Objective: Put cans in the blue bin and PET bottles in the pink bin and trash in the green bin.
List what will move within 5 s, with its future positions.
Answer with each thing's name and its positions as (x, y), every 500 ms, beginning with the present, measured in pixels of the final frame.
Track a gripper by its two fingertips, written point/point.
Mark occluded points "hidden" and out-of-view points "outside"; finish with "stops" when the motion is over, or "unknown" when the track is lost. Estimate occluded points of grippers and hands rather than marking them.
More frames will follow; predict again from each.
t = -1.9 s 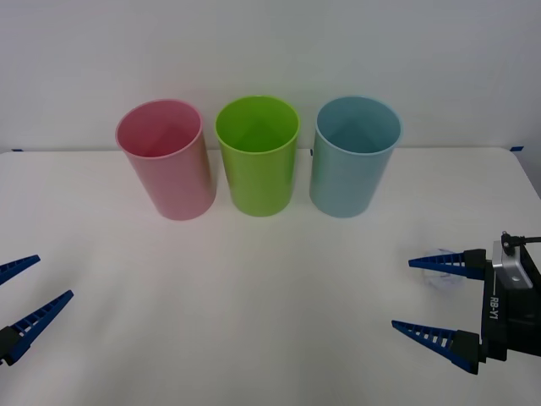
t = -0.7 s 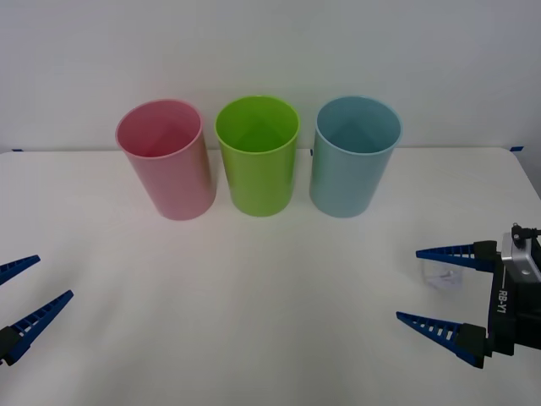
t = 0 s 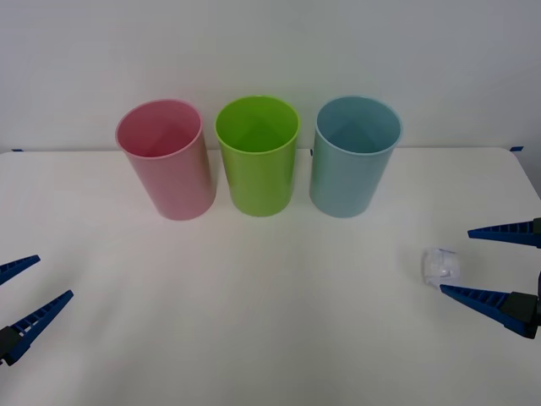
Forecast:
robot's right gripper: (444, 288)/(469, 238) (466, 280)/(498, 237) (476, 283)/(516, 248) (471, 277)/(512, 248) (473, 283)/(513, 255) (458, 281)/(499, 256) (450, 281)/(490, 257) (443, 279)/(483, 256) (438, 281)/(477, 260) (429, 279)/(467, 259) (422, 279)/(460, 259)

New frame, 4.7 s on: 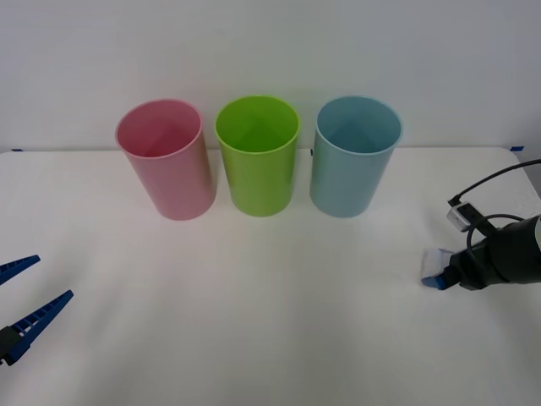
crumpled white paper ball: (442, 269) (442, 269) (442, 269) (441, 269) (439, 264) (443, 272) (421, 218) (369, 152) (313, 86) (275, 69) (266, 89)
robot's right gripper: (426, 280)/(464, 260) (422, 280)/(459, 261) (428, 276)/(451, 264) (432, 272)/(439, 268) (429, 267)/(436, 262) (428, 275)/(434, 269) (404, 223)/(411, 216) (340, 130)/(347, 124) (293, 78)/(301, 74) (260, 75)/(268, 71) (253, 96)/(260, 91)

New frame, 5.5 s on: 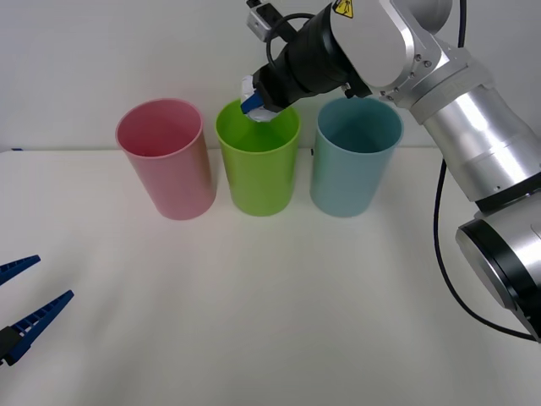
robot's right gripper: (250, 104)/(258, 99) (253, 109)/(261, 103) (254, 113)/(261, 108) (240, 121)/(268, 102) (235, 122)/(273, 96) (241, 73)/(280, 51) (327, 113)/(356, 75) (381, 199)/(408, 150) (388, 276)/(412, 224) (397, 315)/(415, 259) (416, 334)/(433, 277)

